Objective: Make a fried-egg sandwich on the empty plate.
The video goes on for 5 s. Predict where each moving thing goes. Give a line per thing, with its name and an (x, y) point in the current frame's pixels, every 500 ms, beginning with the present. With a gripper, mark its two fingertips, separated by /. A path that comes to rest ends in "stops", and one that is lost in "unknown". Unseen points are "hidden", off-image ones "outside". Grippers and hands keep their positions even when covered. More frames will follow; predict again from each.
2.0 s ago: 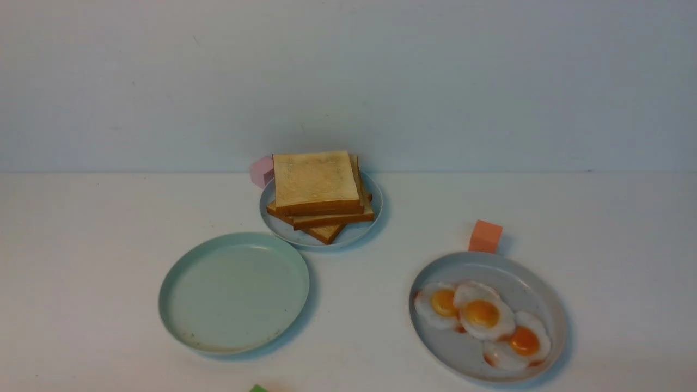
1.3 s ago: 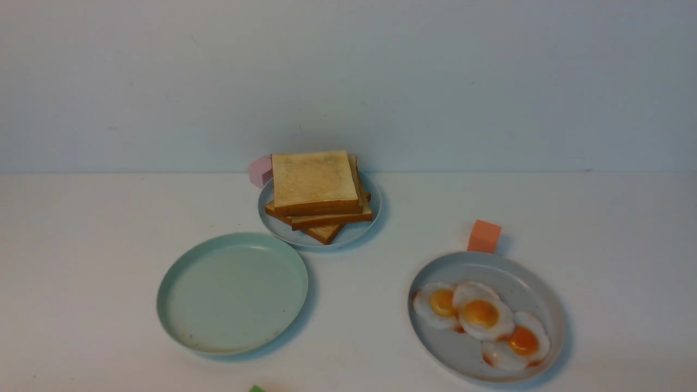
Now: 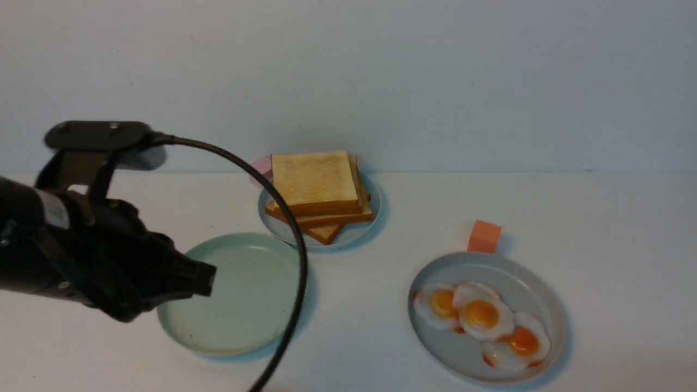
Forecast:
slice of toast: (316, 182) (316, 182) (316, 182) (316, 182) (316, 182) (316, 177) (271, 191) (232, 219) (227, 266) (232, 283) (236, 295)
robot's left gripper: (189, 284)/(189, 284) (252, 246)/(252, 246) (305, 189)/(305, 189) (315, 182)/(328, 209) (315, 190)/(325, 217) (318, 201)/(318, 202) (308, 131)/(309, 132) (239, 255)/(240, 256) (241, 280)/(242, 281) (244, 276)/(259, 295) (240, 192)/(245, 195)
robot's right gripper: outside outside outside outside outside outside outside outside outside outside (611, 265)/(618, 257)

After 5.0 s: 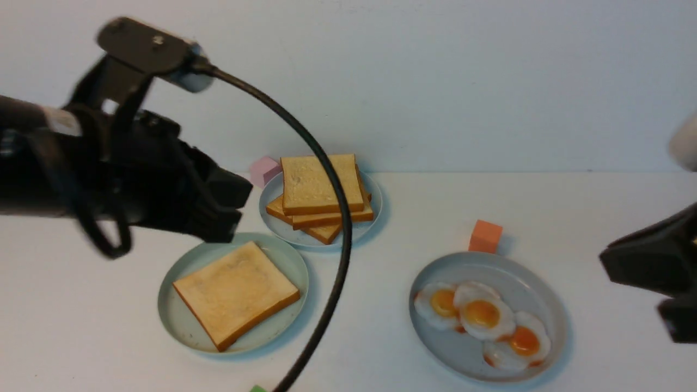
fried egg: (484, 311) (484, 311) (484, 311) (484, 311) (484, 311) (484, 311) (491, 306) (466, 294) (379, 285) (292, 276) (240, 274)
robot's left gripper: (240, 192)/(245, 195) (71, 353)/(71, 353) (31, 368)/(31, 368) (27, 367)/(27, 367) (24, 364)/(24, 364) (25, 364)/(25, 364) (25, 365)/(25, 365) (25, 365)/(25, 366) (38, 364)/(39, 365) outside outside
robot's right gripper: (611, 265)/(618, 257) (502, 312)/(531, 290) (459, 309)/(499, 288) (473, 331)/(507, 303) (467, 342)/(495, 307) (469, 341)/(493, 310) (475, 340)/(497, 312) (494, 309)/(498, 304) (502, 256)/(507, 251) (270, 257)/(275, 251) (238, 257)/(241, 251)

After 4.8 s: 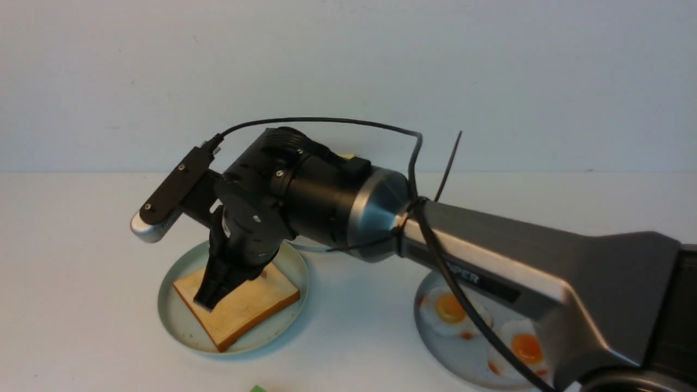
fried egg: (240, 271) (240, 279) (237, 287) stops
slice of toast: (322, 184) (322, 184) (322, 184) (322, 184) (322, 184) (322, 184) (322, 184) (322, 183) (306, 157) (249, 164) (233, 246)
robot's left gripper: outside outside outside (117, 319)/(117, 319) (296, 226)/(296, 226) (320, 197)/(323, 201) (310, 176)/(321, 207) (312, 195)/(318, 213) (314, 194)/(315, 196) (256, 170)/(258, 173) (235, 269)/(237, 272)
robot's right gripper: (235, 263)/(239, 257) (240, 268)/(243, 262) (213, 320)/(248, 273) (327, 204)/(335, 195) (597, 294)/(597, 294) (660, 298)/(661, 297) (662, 304)/(664, 302) (662, 304)/(664, 302) (660, 307)/(663, 305) (646, 287)/(649, 284) (634, 279)/(638, 275)

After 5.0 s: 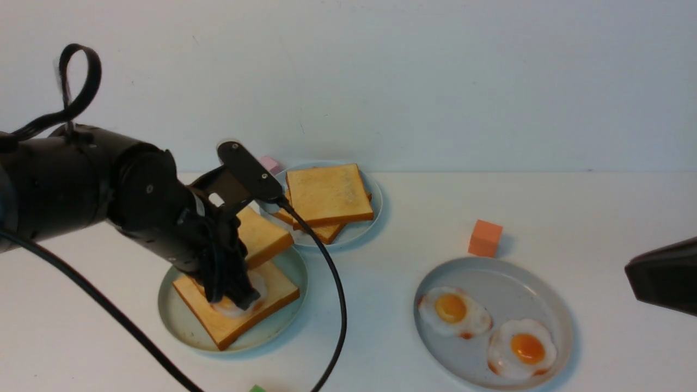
slice of toast: (233, 246) (231, 263) (231, 274) stops
robot's left gripper: (235, 269)/(237, 272) (234, 290)/(236, 292) (230, 282)/(242, 300) (239, 220)/(254, 232) (113, 302)/(113, 302) (91, 387)/(91, 387) stops
robot's right gripper: (634, 279)/(638, 275) (631, 281)/(636, 276) (630, 281)/(635, 275) (630, 281)/(635, 275) (629, 284)/(636, 277) (628, 285)/(636, 277) outside outside outside outside outside

